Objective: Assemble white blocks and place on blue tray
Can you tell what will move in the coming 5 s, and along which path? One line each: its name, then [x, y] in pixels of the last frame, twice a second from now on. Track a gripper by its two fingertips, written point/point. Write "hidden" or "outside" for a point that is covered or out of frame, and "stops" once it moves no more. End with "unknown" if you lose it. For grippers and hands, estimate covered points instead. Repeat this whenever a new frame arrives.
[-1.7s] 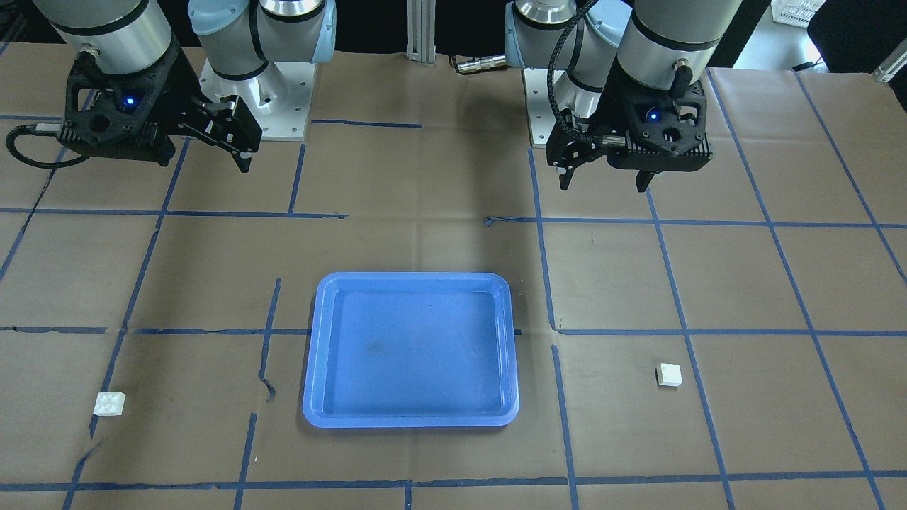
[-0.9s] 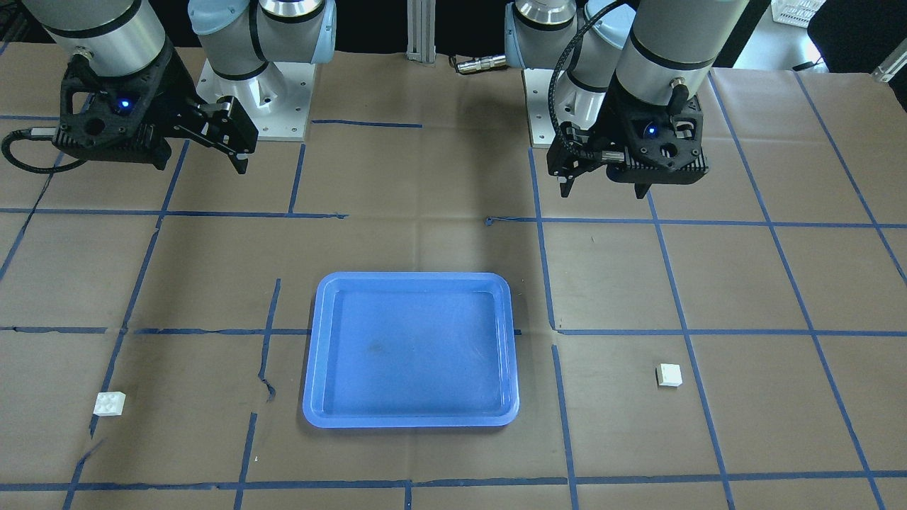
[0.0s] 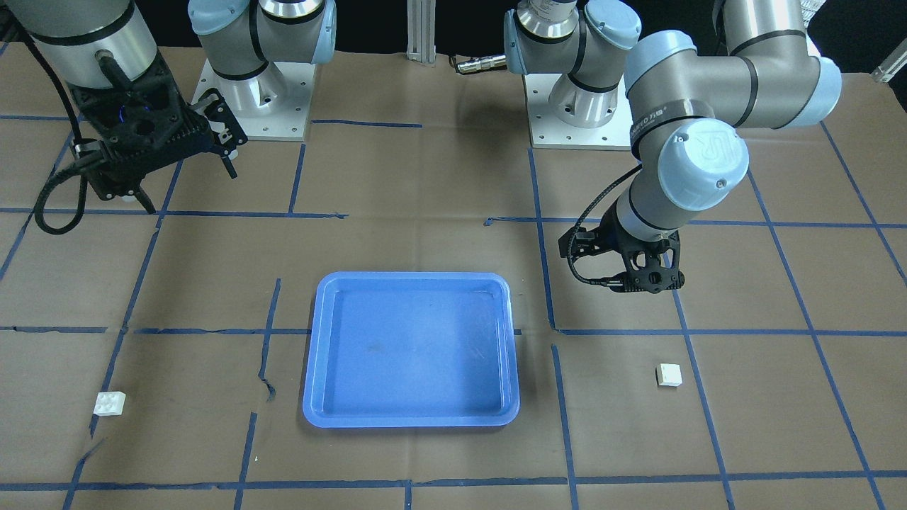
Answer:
small white block: [669, 375] [669, 375] [669, 375] [669, 375] [653, 374] [634, 372] [580, 358] [518, 342] [456, 325] [431, 326] [423, 335]
small white block: [109, 404] [109, 404] [109, 404] [109, 404] [109, 404] [109, 404] [109, 404] [109, 404] [109, 404] [101, 402] [88, 399]
robot's left gripper: [627, 254]/[574, 258] [667, 302]/[617, 303] [694, 352]/[645, 352] [693, 369]/[647, 368] [676, 372]/[657, 372] [660, 370]/[640, 368] [549, 353]/[529, 345] [474, 331]/[457, 319] [451, 327]/[441, 311] [428, 328]/[425, 311] [420, 344]/[420, 326]
robot's right gripper: [228, 177]/[155, 210] [157, 205]/[105, 262] [42, 262]/[12, 331] [5, 328]/outside [32, 366]/[6, 433] [75, 379]/[58, 441] [116, 370]/[103, 427] [121, 368]/[111, 424] [115, 366]/[105, 419] [114, 382]/[109, 407] [94, 387]/[89, 410]

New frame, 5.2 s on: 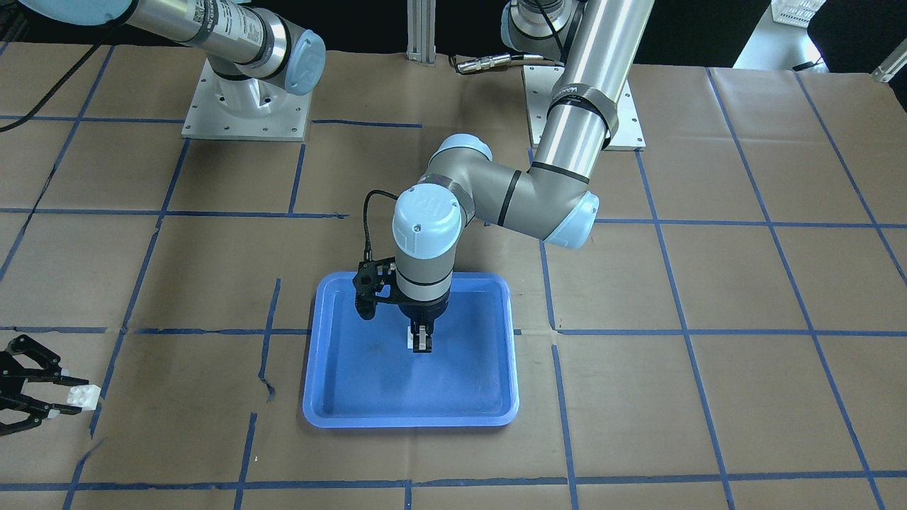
small white block: [84, 398] [117, 371] [150, 345] [210, 334] [307, 338] [348, 337] [377, 335] [395, 335] [398, 337] stops
robot's left gripper: [421, 347]/[421, 329] [426, 345]/[425, 327] [427, 349]/[427, 312] [454, 301]/[449, 250] [503, 202]/[489, 148] [548, 163]/[505, 119] [591, 169]/[520, 155] [627, 167]/[554, 163] [667, 160]/[594, 160] [672, 158]/[599, 159] [677, 158]/[604, 160]
robot's right gripper: [84, 385]/[77, 408] [98, 363]/[90, 386] [156, 333]/[150, 355] [214, 323]/[209, 344] [306, 328]/[303, 348] [383, 325]/[380, 344] [396, 323]/[393, 341] [396, 325]/[394, 343] [398, 325]/[395, 344] [402, 330]/[399, 349] [404, 331]/[400, 349]

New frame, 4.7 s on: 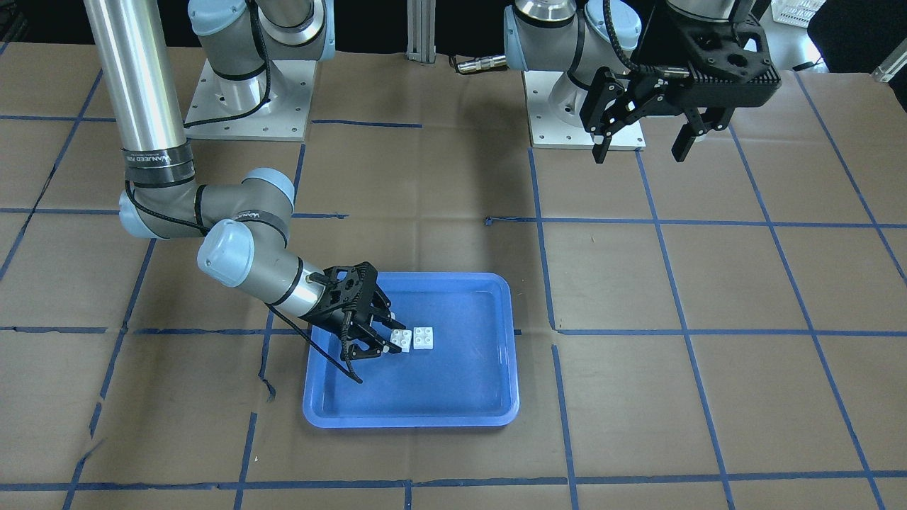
robot's right gripper: [403, 331]/[399, 349] [405, 330]/[401, 348] [412, 325]/[409, 344] [412, 325]/[410, 343] [413, 324]/[410, 342] [414, 321]/[410, 344] [414, 321]/[410, 345] [413, 319]/[408, 350] [410, 319]/[391, 369] [380, 304]/[346, 352] [322, 268]/[266, 300]

